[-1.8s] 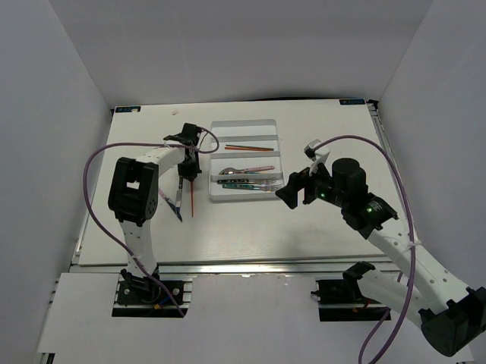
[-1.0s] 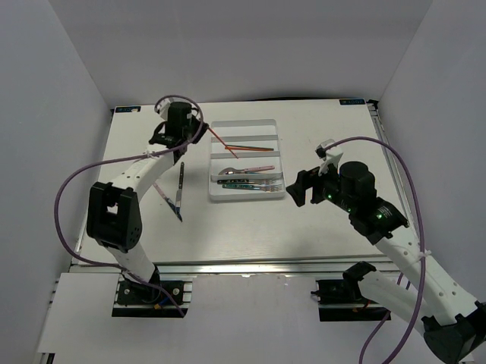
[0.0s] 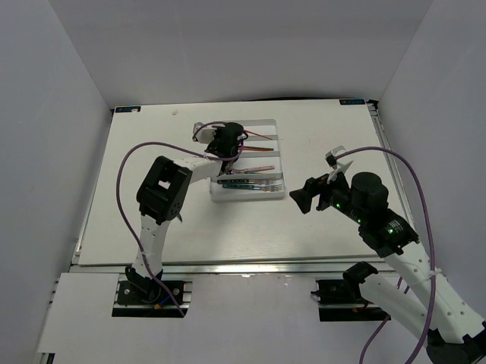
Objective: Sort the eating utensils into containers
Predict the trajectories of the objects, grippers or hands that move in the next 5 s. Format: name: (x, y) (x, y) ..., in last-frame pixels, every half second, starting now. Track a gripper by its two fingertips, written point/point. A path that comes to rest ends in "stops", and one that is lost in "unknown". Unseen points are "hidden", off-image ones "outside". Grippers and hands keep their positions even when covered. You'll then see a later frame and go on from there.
orange chopstick: (247, 131) (248, 148) stops
black-handled knife: (180, 190) (180, 190) (180, 190) (180, 190) (180, 190) (181, 190) (192, 189) (192, 182) (206, 129) (235, 119) (240, 119)
robot's left gripper: (232, 126)/(232, 126) (232, 136)/(233, 132) (228, 135)/(239, 117) (181, 143)/(204, 140) (180, 173)/(202, 175) (182, 177)/(198, 177) (192, 176)/(195, 176) (188, 176)/(191, 176) (197, 108)/(199, 106) (221, 114)/(222, 111) (224, 115)/(224, 112)
robot's right gripper: (290, 192)/(311, 181) (288, 195)/(307, 182) (289, 194)/(308, 182) (282, 198)/(299, 187) (280, 207)/(295, 194) (278, 210)/(292, 197) (278, 210)/(292, 198) (277, 210)/(291, 198) (282, 200)/(299, 190) (286, 196)/(303, 187) (286, 196)/(304, 186)

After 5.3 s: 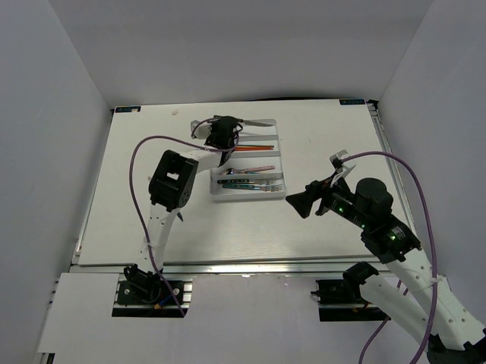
pink-handled knife: (166, 199) (166, 199) (166, 199) (166, 199) (166, 199) (167, 196) (168, 187) (193, 139) (233, 115) (240, 117) (245, 132)
robot's left gripper: (228, 120)/(228, 117) (229, 128)/(230, 115) (193, 110)/(204, 87) (136, 177)/(155, 162) (143, 198)/(162, 188) (158, 191)/(161, 189) (159, 184)/(159, 184) (186, 130)/(186, 130) (223, 111)/(223, 111) (228, 115)/(228, 115) (233, 127)/(235, 114)
robot's right gripper: (286, 196)/(305, 186) (288, 197)/(306, 187) (290, 194)/(309, 187) (290, 194)/(308, 191) (287, 200)/(305, 197) (287, 199)/(305, 197) (289, 197)/(308, 195) (296, 193)/(316, 193) (297, 189)/(318, 190) stops

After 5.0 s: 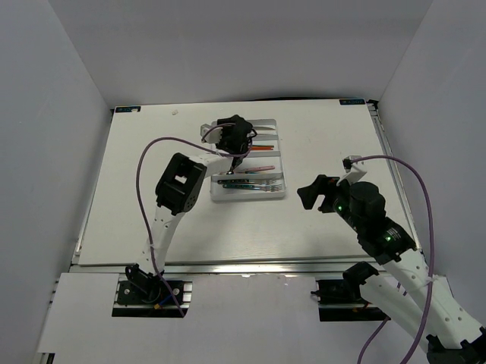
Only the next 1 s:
robot's left gripper: (232, 128)/(235, 115) (190, 99)/(209, 79) (125, 171)/(154, 160)
robot's right gripper: (299, 189)/(321, 189) (309, 184)/(333, 184) (322, 183)/(350, 183)

